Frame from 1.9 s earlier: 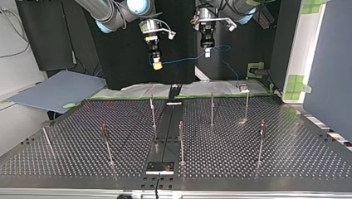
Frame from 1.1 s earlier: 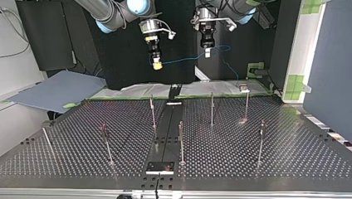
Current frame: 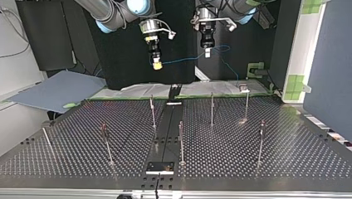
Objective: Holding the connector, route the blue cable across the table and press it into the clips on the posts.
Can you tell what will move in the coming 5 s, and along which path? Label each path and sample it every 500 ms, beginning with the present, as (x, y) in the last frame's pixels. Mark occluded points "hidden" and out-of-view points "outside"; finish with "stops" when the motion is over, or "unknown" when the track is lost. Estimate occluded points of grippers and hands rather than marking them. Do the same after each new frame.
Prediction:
blue cable with connector: (201, 56) (201, 56) (201, 56) (201, 56) (201, 56) (201, 56) (203, 54) (205, 54) (205, 55) (206, 56) (210, 64)
robot's left gripper: (208, 56) (208, 56) (208, 56) (208, 56) (208, 56) (208, 56) (207, 57) (207, 57) (207, 57) (212, 55) (219, 65)
robot's right gripper: (158, 66) (158, 66) (158, 66) (158, 66) (158, 66) (158, 66) (165, 56) (165, 53) (165, 53) (165, 60) (171, 75)

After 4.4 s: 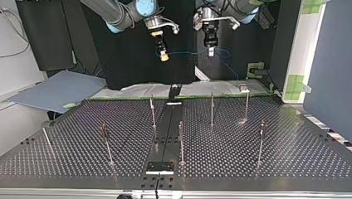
blue cable with connector: (206, 55) (209, 62) (214, 73) (220, 81) (225, 82) (230, 88) (235, 96) (240, 102) (244, 108) (247, 113) (247, 116)
robot's left gripper: (211, 55) (218, 64) (232, 72) (246, 86) (256, 90) (258, 98) (269, 107) (281, 120) (285, 129) (287, 135) (285, 143)
robot's right gripper: (165, 57) (170, 72) (173, 86) (178, 89) (184, 90) (191, 95) (196, 103) (202, 109) (208, 116) (210, 129) (207, 129)

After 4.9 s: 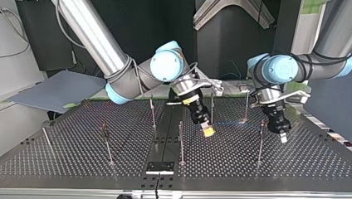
robot's left gripper: (285, 142) (289, 145) (287, 138) (280, 126) (276, 113) (272, 108) (265, 111) (255, 125) (247, 133) (246, 142) (246, 145)
robot's right gripper: (208, 129) (205, 130) (204, 129) (201, 126) (201, 126) (200, 125) (201, 125) (195, 128) stops

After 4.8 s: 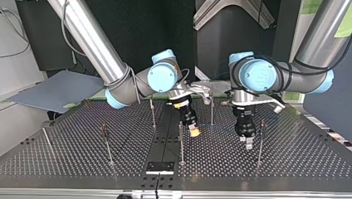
blue cable with connector: (242, 118) (242, 118) (242, 118) (241, 116) (240, 114) (239, 111) (237, 107) (236, 101) (234, 96) stops
robot's left gripper: (246, 145) (247, 145) (246, 143) (248, 142) (246, 139) (241, 123) (237, 112) (233, 99) (229, 92) (227, 91) (226, 96)
robot's right gripper: (195, 129) (195, 129) (194, 128) (194, 128) (191, 128) (190, 121) (188, 110) (188, 103) (190, 97) (188, 94) (183, 99)

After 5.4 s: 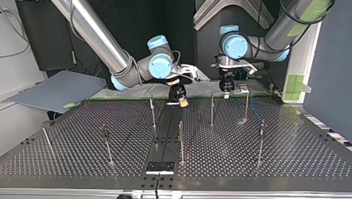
robot's left gripper: (227, 98) (226, 97) (225, 100) (225, 107) (225, 111) stops

